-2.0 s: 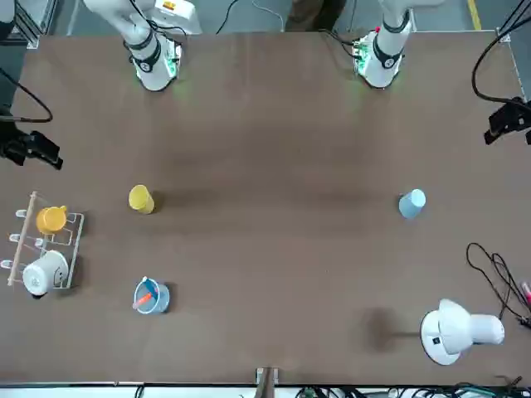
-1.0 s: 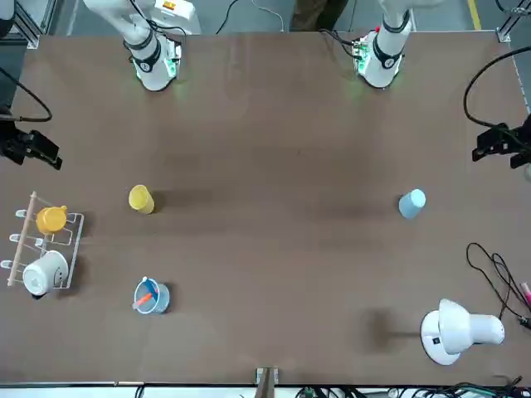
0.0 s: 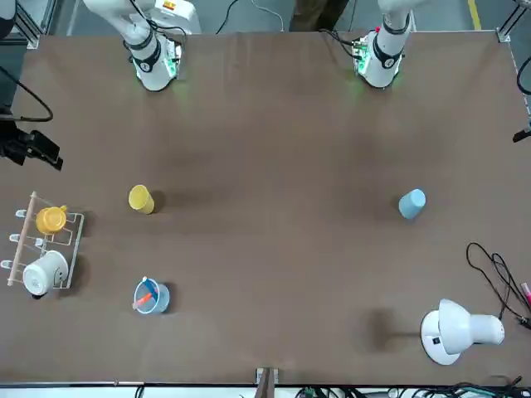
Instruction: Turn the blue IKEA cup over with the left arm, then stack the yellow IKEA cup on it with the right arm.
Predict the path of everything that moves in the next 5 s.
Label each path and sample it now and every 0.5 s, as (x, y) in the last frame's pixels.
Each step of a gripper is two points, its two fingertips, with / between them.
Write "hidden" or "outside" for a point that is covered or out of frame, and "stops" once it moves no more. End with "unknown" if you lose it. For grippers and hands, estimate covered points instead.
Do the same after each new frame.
left gripper: (62, 163)/(59, 170) (63, 164)/(60, 171) (64, 164)/(60, 171) (66, 164)/(62, 171) (66, 163)/(63, 171) (68, 163)/(64, 170) (73, 160)/(70, 167) (90, 164)/(87, 171) (106, 168)/(104, 174) (118, 166)/(115, 173) (122, 165)/(119, 173)
right gripper: (514, 140)/(529, 172) (504, 146)/(512, 185) (489, 153)/(490, 192) (471, 161)/(472, 198) (451, 172)/(453, 205) (432, 181)/(433, 212) (425, 185)/(427, 216) (419, 189)/(420, 219) (413, 192)/(414, 223) (407, 194)/(408, 223) (402, 195)/(403, 220)

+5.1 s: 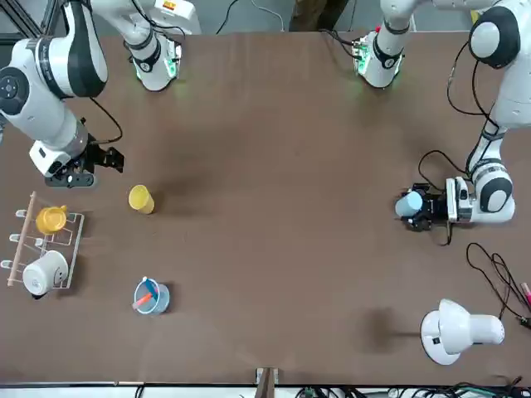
blue cup: (409, 205) (409, 208) (415, 201) (418, 192) (412, 190) (381, 198) (352, 199) (320, 194) (305, 190) (293, 186) (282, 182)
left gripper: (123, 165)/(120, 172) (121, 173)/(118, 181) (128, 181)/(125, 188) (132, 187)/(128, 194) (136, 191)/(131, 198) (139, 192)/(134, 198) (141, 194)/(135, 201) (141, 197)/(136, 204) (139, 197)/(134, 205) (136, 197)/(131, 205) (133, 197)/(128, 206)
right gripper: (402, 195)/(402, 219) (402, 199)/(402, 221) (408, 192)/(408, 214) (412, 180)/(411, 205) (408, 177)/(407, 205) (381, 187)/(381, 215) (352, 189)/(355, 214) (322, 182)/(319, 208) (308, 178)/(301, 203) (297, 174)/(288, 198) (287, 171)/(275, 193)

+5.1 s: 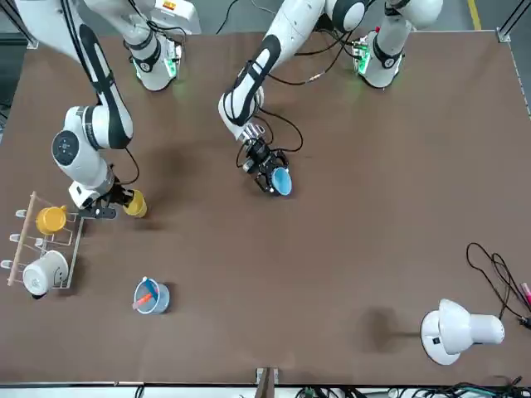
yellow cup: (134, 203) (131, 203) (131, 203) (134, 203) (142, 204) (150, 205) (166, 204) (190, 202) (221, 197) (247, 188) (260, 179)
left gripper: (133, 197)/(127, 206) (128, 197)/(122, 205) (128, 197)/(122, 206) (131, 197)/(126, 206) (138, 198)/(133, 207) (145, 199)/(140, 207) (160, 198)/(156, 207) (185, 195)/(180, 205) (217, 191)/(212, 201) (246, 181)/(239, 191) (261, 172)/(253, 181)
right gripper: (285, 170)/(272, 192) (284, 170)/(271, 193) (284, 171)/(268, 193) (290, 173)/(274, 194) (307, 177)/(296, 200) (324, 182)/(319, 207) (358, 202)/(395, 223) (425, 174)/(462, 192) (462, 140)/(503, 149) (480, 139)/(523, 145) (488, 145)/(529, 147)

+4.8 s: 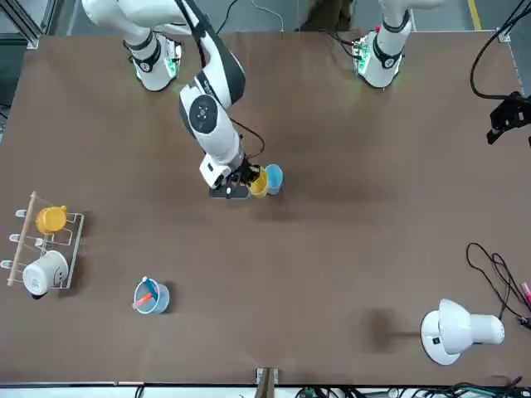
yellow cup: (258, 182) (264, 176) (270, 171) (273, 169) (273, 173) stops
left gripper: (258, 175)/(251, 183) (265, 169)/(257, 177) (271, 162)/(264, 171) (275, 160)/(268, 168) (275, 164)/(268, 171) (275, 167)/(268, 174) (278, 170)/(270, 177) (264, 184)/(258, 192) (225, 211)/(221, 218) (173, 221)/(169, 229) (89, 221)/(85, 228)
right gripper: (490, 143)/(529, 146) (486, 147)/(528, 150) (483, 150)/(525, 154) (481, 152)/(523, 156) stops

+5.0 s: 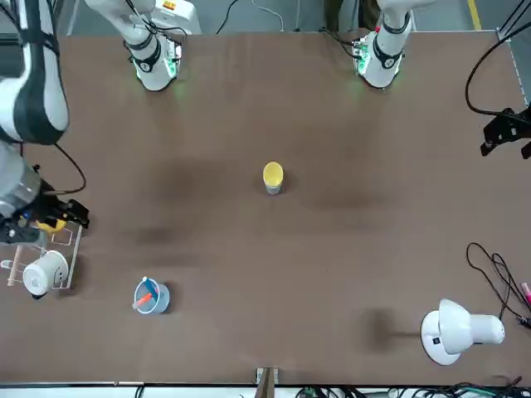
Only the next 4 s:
left gripper: (89, 221)/(85, 228) (54, 191)/(50, 197) (58, 182)/(54, 189) (62, 174)/(58, 180) (66, 165)/(62, 172) stops
right gripper: (484, 155)/(524, 158) (485, 155)/(527, 158) (485, 155)/(527, 158) (485, 155)/(527, 158) (485, 155)/(527, 158) (485, 155)/(527, 158) (485, 155)/(527, 158) (485, 155)/(527, 158) (503, 135)/(529, 138)

